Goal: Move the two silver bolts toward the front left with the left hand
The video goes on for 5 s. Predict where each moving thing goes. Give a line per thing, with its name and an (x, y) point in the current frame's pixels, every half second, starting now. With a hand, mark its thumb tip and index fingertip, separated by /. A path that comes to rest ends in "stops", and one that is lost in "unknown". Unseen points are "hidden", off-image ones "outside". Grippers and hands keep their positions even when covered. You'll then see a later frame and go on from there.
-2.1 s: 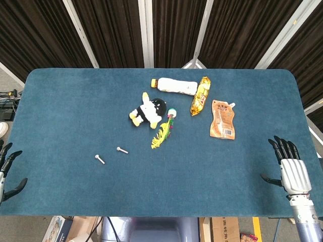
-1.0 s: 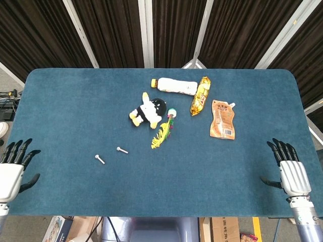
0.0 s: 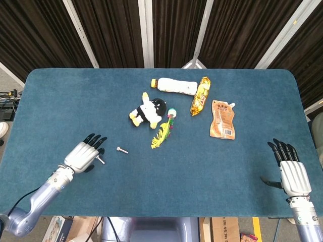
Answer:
silver bolt: (100, 159) (100, 159) (100, 159) (100, 159) hidden hidden hidden (97, 163) (100, 167) (99, 171) (97, 173)
left robot hand: (93, 166)/(103, 153) (98, 165)/(105, 156) (100, 165)/(105, 158) (101, 165)/(106, 159) (103, 164)/(106, 159) (102, 164)/(105, 161) (100, 164)/(102, 161) (99, 166)/(100, 162) (101, 170)/(102, 166) (99, 173)/(100, 169) (97, 175)/(98, 171)
right robot hand: (260, 177)/(268, 142) (262, 176)/(270, 141) stops

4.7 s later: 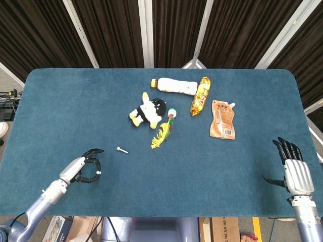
left robot hand: (98, 175)/(99, 171) (96, 175)/(97, 171) (93, 172)/(95, 166) (88, 167)/(92, 157) (92, 154)/(99, 142) (109, 153)/(117, 141) (121, 156)/(128, 147) (124, 158)/(130, 151) (123, 158)/(128, 151) stops

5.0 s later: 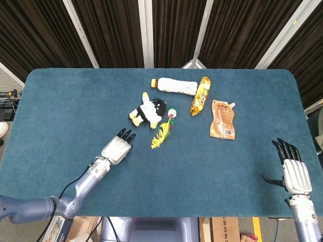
silver bolt: hidden hidden hidden hidden (125, 153) (124, 151) (125, 153) (122, 154) (121, 158) (118, 160) (116, 162)
left robot hand: (125, 156)/(128, 153) (125, 156)/(128, 153) (125, 156)/(128, 153) (125, 156)/(127, 152) (127, 156)/(129, 152) (125, 153)/(125, 149) (126, 155)/(126, 152) (123, 156)/(123, 153) (121, 160)/(122, 156) (119, 162)/(119, 159) (117, 165)/(117, 161)

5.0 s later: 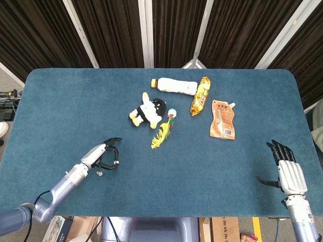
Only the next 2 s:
left robot hand: (117, 165)/(117, 161) (114, 165)/(114, 159) (110, 161)/(112, 150) (88, 156)/(90, 135) (59, 155)/(59, 132)

